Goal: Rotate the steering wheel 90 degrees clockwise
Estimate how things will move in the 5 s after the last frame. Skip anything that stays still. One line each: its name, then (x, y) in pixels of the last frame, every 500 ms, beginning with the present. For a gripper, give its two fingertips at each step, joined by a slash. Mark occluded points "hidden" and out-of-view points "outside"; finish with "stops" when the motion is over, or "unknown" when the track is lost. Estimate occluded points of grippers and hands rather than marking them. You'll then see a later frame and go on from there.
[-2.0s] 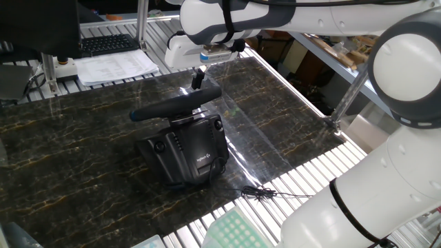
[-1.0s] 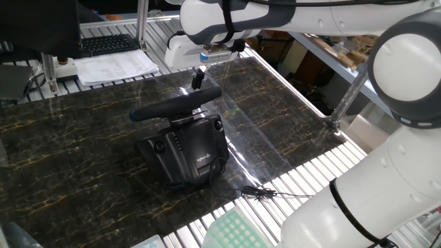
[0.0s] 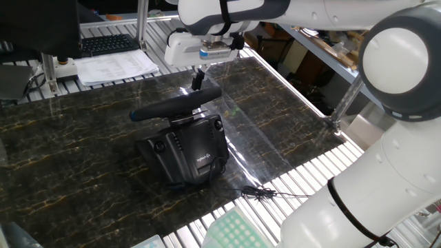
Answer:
gripper: (196, 90)/(196, 90) (196, 89)/(196, 89) (194, 85)/(194, 85) (192, 82)/(192, 82) (190, 79)/(190, 79) (190, 81)/(190, 81) (190, 83)/(190, 83) (188, 84)/(188, 84) (188, 84)/(188, 84) (188, 84)/(188, 84) (180, 76)/(180, 76)

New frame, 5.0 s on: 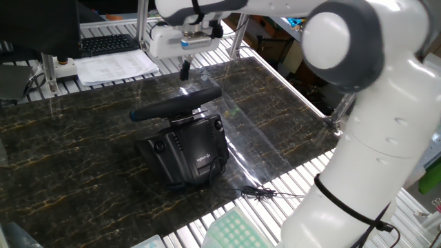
gripper: (185, 81)/(185, 81) (176, 77)/(176, 77) (172, 80)/(172, 80) (177, 87)/(177, 87) (186, 94)/(186, 94) (188, 95)/(188, 95) (191, 100)/(191, 100) (193, 100)/(193, 100) (195, 101)/(195, 101) (197, 102)/(197, 102) (199, 102)/(199, 102)

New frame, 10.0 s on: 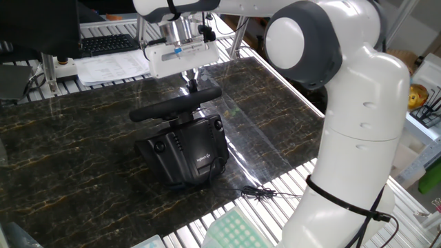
gripper: (196, 100)/(196, 100) (192, 89)/(192, 89) (188, 72)/(188, 72) (186, 68)/(186, 68) (184, 63)/(184, 63) (184, 64)/(184, 64) (184, 64)/(184, 64) (181, 62)/(181, 62) (179, 53)/(179, 53) stops

